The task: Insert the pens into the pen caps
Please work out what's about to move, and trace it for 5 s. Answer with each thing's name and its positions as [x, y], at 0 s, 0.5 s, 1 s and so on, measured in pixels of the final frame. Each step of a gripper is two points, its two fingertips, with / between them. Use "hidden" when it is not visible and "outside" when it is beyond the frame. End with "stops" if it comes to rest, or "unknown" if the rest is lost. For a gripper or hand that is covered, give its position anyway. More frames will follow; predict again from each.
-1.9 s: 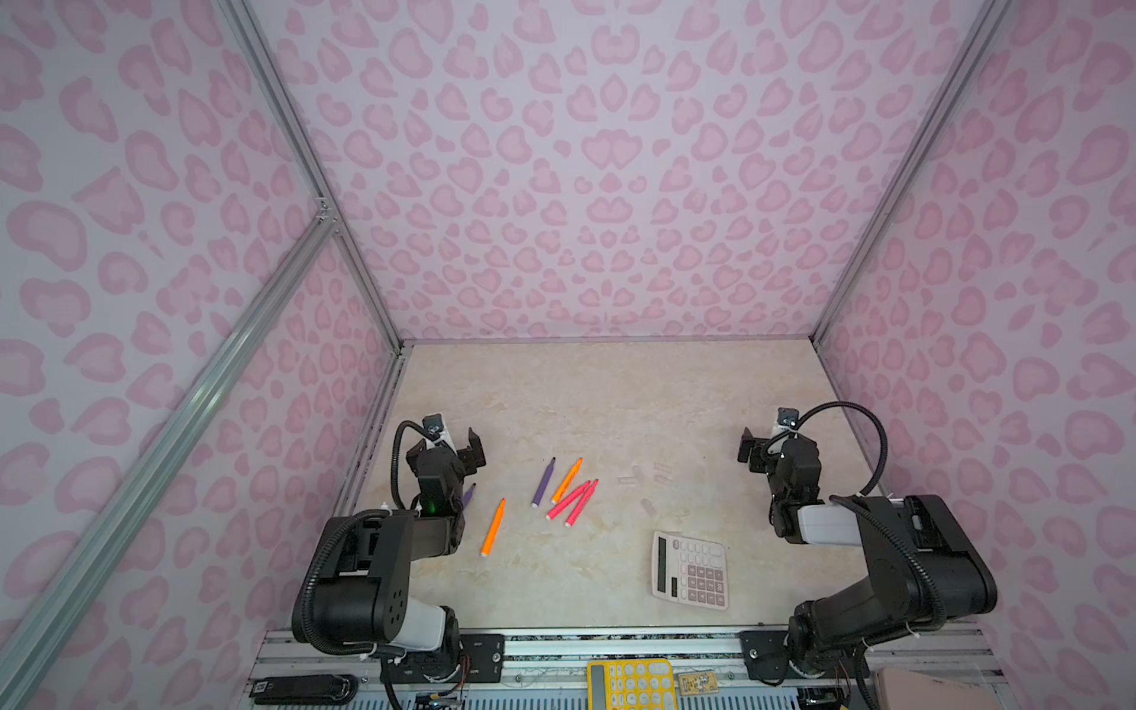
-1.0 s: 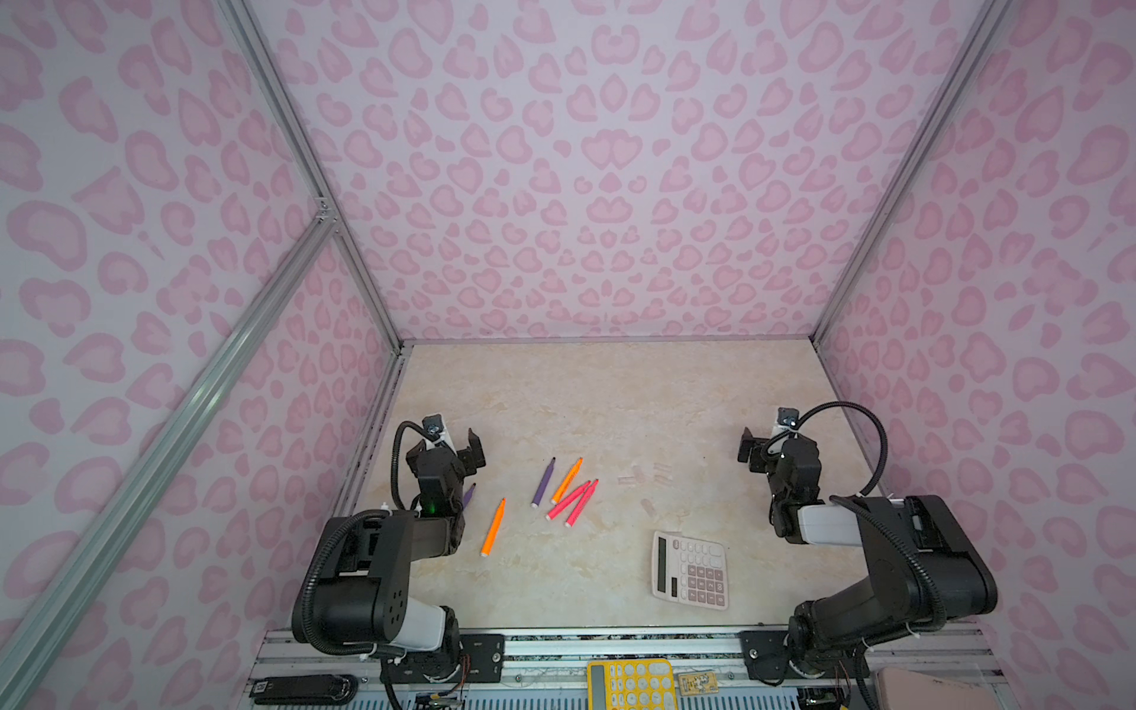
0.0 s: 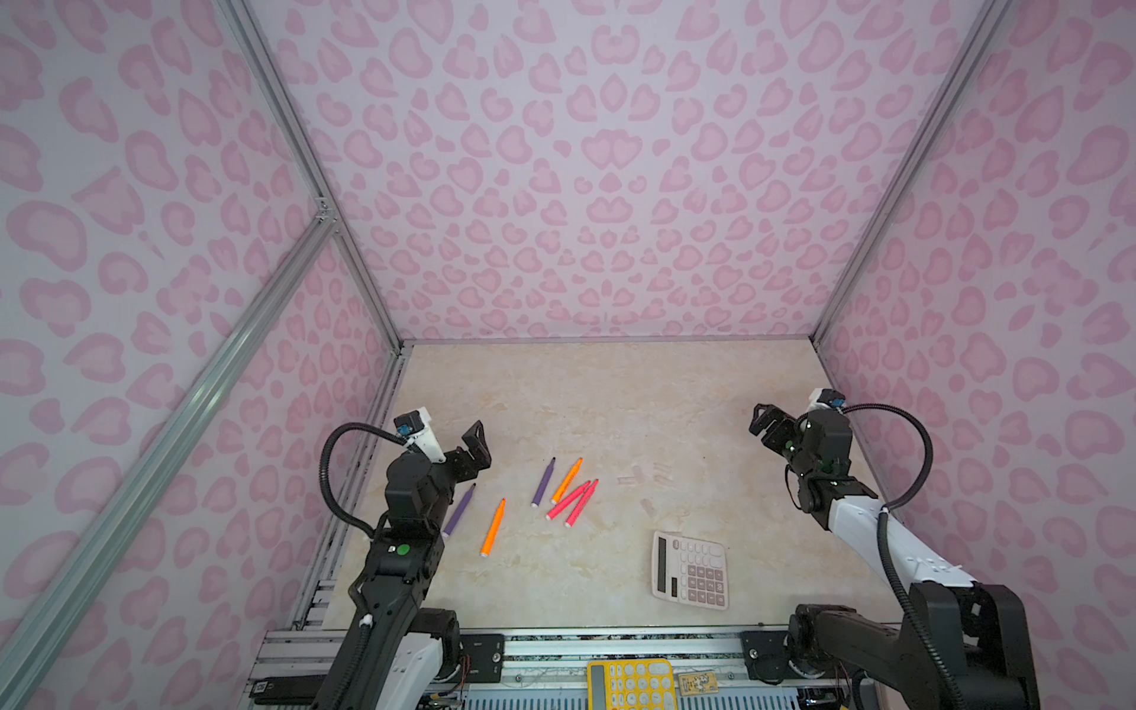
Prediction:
pink pen: [582, 502] [582, 502] [582, 502] [582, 502] hidden hidden hidden hidden hidden [572, 448] [574, 442]
robot's left gripper: [435, 436]/[479, 424] [440, 464]/[477, 450] [521, 496]/[552, 498] [561, 501]/[587, 509] [572, 502]/[594, 510] [573, 503]/[594, 511] [582, 504]/[593, 509] [585, 505]/[591, 507] [578, 466]/[584, 468] [568, 450]/[575, 451] [570, 447]/[576, 449]
robot's right gripper: [758, 406]/[793, 428] [786, 419]/[812, 449] [763, 416]/[786, 435] [760, 421]/[784, 437] [762, 421]/[787, 437] [762, 422]/[787, 438] [762, 422]/[787, 438] [753, 418]/[779, 437] [679, 431]/[703, 436] [688, 434]/[714, 433] [638, 433]/[658, 429]

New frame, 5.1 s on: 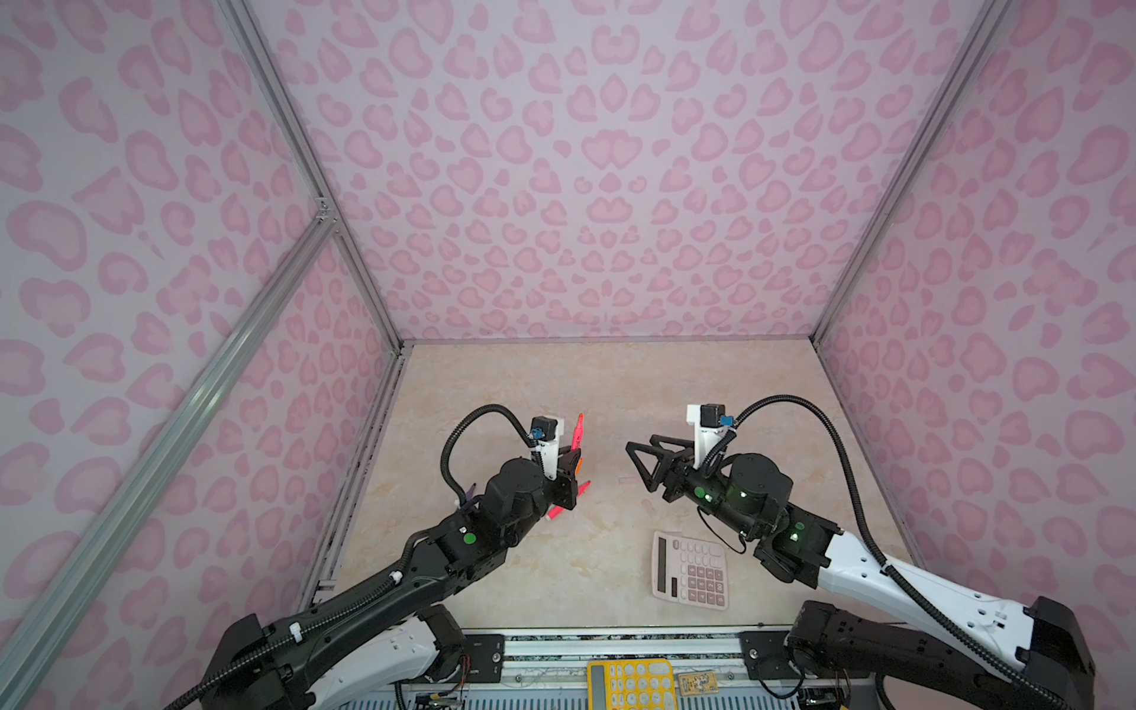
pink pen: [575, 444] [598, 449] [600, 451] [602, 453] [595, 454] [552, 453] [556, 426] [548, 470] stops
robot's left gripper: [573, 449]/[580, 451] [595, 455]/[601, 458] [599, 455]/[605, 459] [601, 448]/[616, 456] [604, 447]/[610, 450] [559, 452]/[566, 453] [569, 429]/[574, 427] [555, 477]/[561, 476] stops
robot's right gripper: [629, 443]/[651, 437] [596, 432]/[617, 429] [597, 429]/[599, 429] [597, 431]/[599, 431] [599, 428]/[614, 428] [648, 438]/[679, 439] [644, 484]/[671, 478] [637, 510]/[663, 503] [639, 509]/[649, 506] [625, 504]/[628, 503] [623, 512]/[637, 507]

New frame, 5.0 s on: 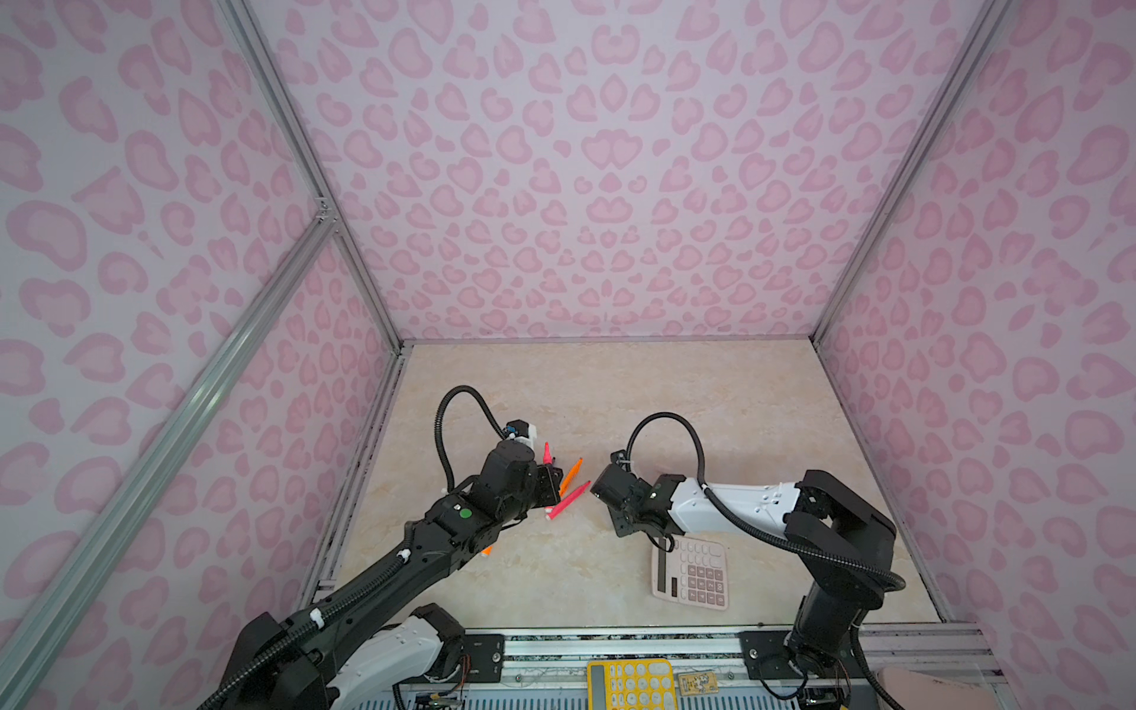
pink pen: [548, 469] [548, 469] [548, 469] [548, 469] [548, 469] [549, 469] [550, 469] [550, 467] [549, 463] [560, 459] [589, 454]
robot's left gripper: [556, 474]/[562, 473] [556, 473]/[562, 472] [556, 473]/[562, 472] [556, 473]/[562, 472] [556, 474]/[562, 473] [556, 474]/[562, 473] [557, 474]/[563, 473] [557, 473]/[564, 473] [559, 472]/[565, 472] [561, 461]/[567, 462] [598, 436]/[603, 438]
robot's right gripper: [623, 512]/[637, 507] [632, 511]/[645, 507] [644, 497]/[656, 494] [651, 488]/[665, 486] [643, 482]/[656, 479] [637, 480]/[652, 477] [633, 485]/[647, 482] [632, 482]/[644, 480] [640, 481]/[645, 480] [643, 398]/[647, 399] [652, 390]/[655, 391]

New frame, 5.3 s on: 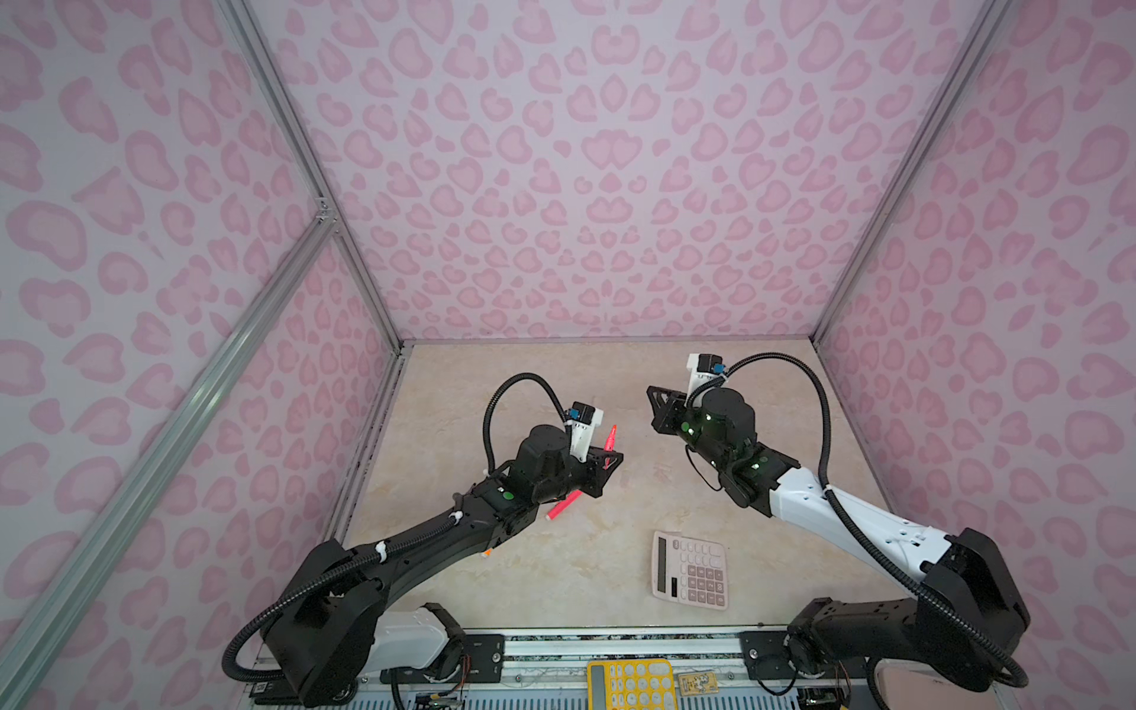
clear pen cap: hidden hidden [637, 405] [633, 412] [625, 418] [620, 420] [611, 424] stops
robot's left gripper: [617, 455]/[622, 458] [620, 459]/[625, 461] [629, 465]/[634, 467] [629, 464]/[634, 466] [627, 461]/[632, 463] [622, 458]/[628, 460] [614, 458]/[619, 460] [604, 452]/[610, 454] [592, 449]/[598, 451] [599, 452]/[604, 454] [609, 452]/[615, 454]
robot's right gripper: [650, 389]/[654, 390] [648, 393]/[652, 394] [635, 397]/[638, 397] [630, 407]/[633, 408] [621, 410]/[624, 410] [619, 411]/[622, 411] [612, 415]/[615, 415] [603, 414]/[606, 415] stops

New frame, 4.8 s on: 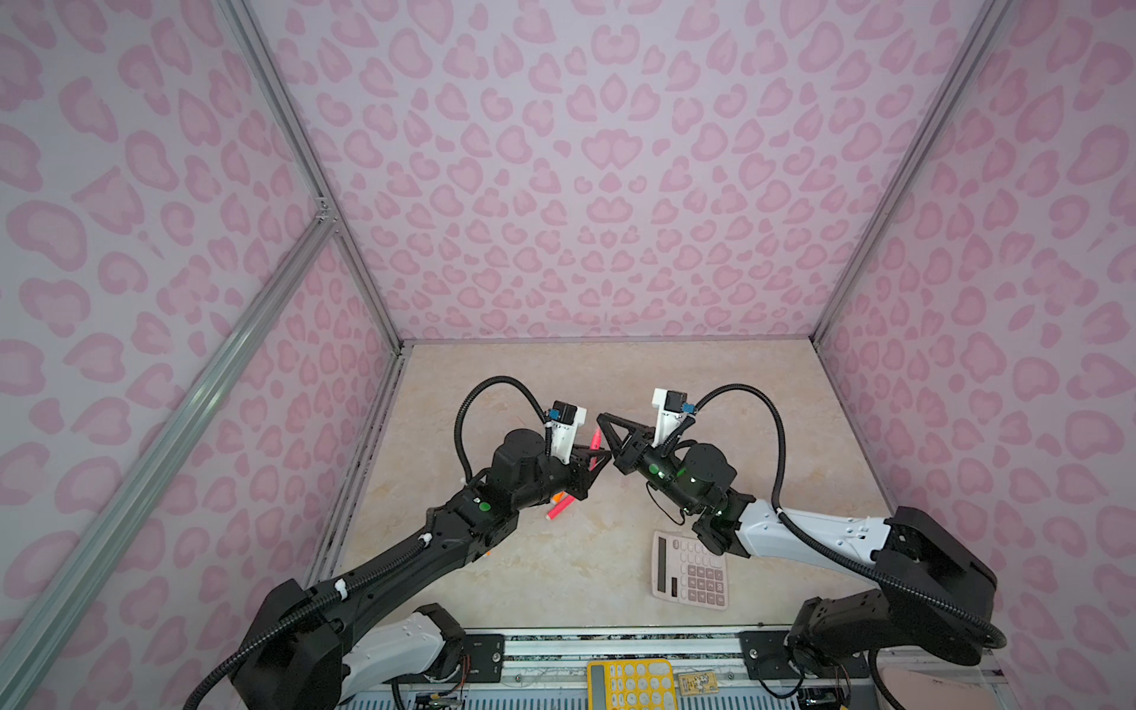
pink pen: [591, 451] [602, 448] [604, 446] [602, 448] [599, 451] [579, 455] [562, 461] [557, 467] [542, 457] [513, 439] [499, 452]
clear pen cap: [598, 428] [611, 428] [613, 426] [611, 426] [610, 428] [588, 434] [573, 440] hidden hidden [517, 412] hidden
robot's left gripper: [607, 453]/[612, 455] [619, 454]/[624, 457] [615, 451]/[621, 454] [616, 451]/[621, 454] [612, 452]/[618, 454] [587, 454]/[592, 457] [573, 457]/[578, 459] [569, 465]/[573, 467] [566, 458]/[570, 460] [510, 432]/[516, 430] [495, 447]/[501, 446]
robot's right gripper: [598, 418]/[600, 418] [591, 416]/[598, 415] [595, 415]/[604, 413] [599, 406]/[607, 405] [596, 406]/[598, 406] [572, 412]/[574, 412] [556, 417]/[559, 417] [554, 427]/[556, 427] [556, 432]/[563, 431] [592, 422]/[618, 418] [582, 415]/[607, 413]

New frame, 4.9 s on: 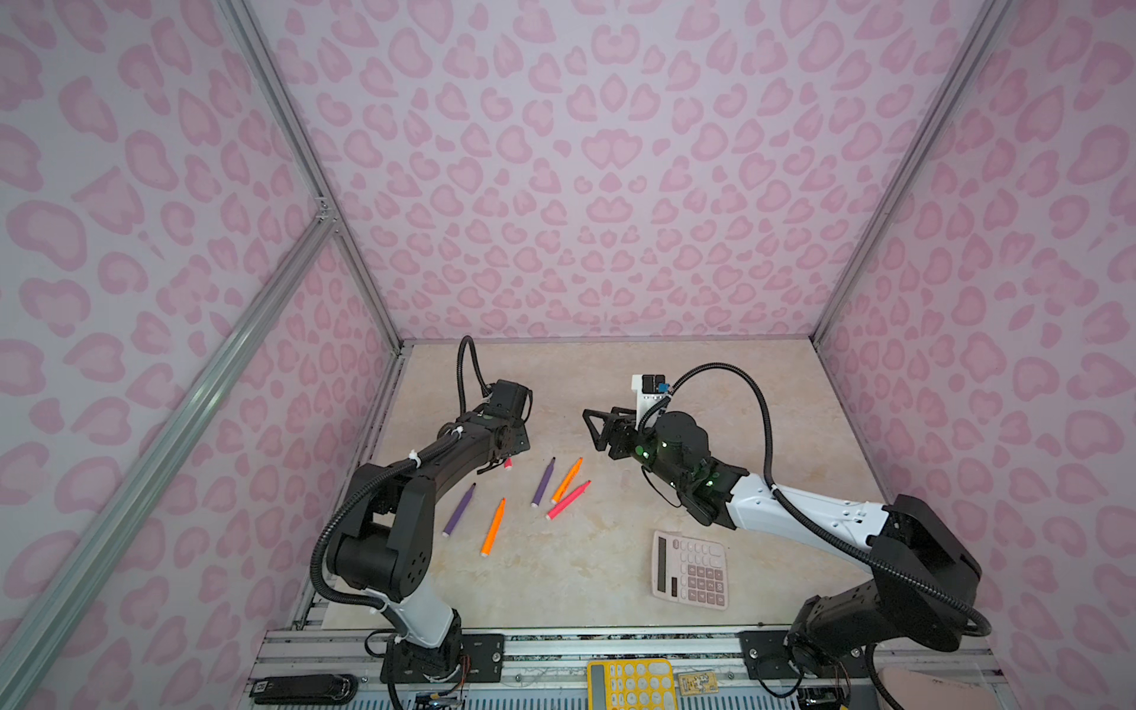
purple pen: [543, 481] [543, 481] [543, 481] [543, 481] [543, 481] [544, 481] [546, 481] [549, 476] [552, 468] stops
robot's left gripper: [501, 443]/[507, 442] [483, 457]/[489, 455] [484, 456]/[491, 453] [483, 457]/[492, 454] [503, 453]/[516, 450] [545, 478]/[558, 480] [542, 481]/[556, 483] [550, 477]/[553, 478] [542, 469]/[547, 469] [557, 458]/[561, 459] [557, 457]/[562, 459]
robot's right gripper: [584, 413]/[609, 411] [583, 416]/[608, 413] [586, 419]/[611, 416] [588, 418]/[613, 415] [586, 418]/[612, 415] [590, 413]/[616, 412] [592, 413]/[618, 412] [597, 412]/[622, 411] [590, 418]/[615, 418] [565, 432]/[587, 430] [552, 443]/[569, 440]

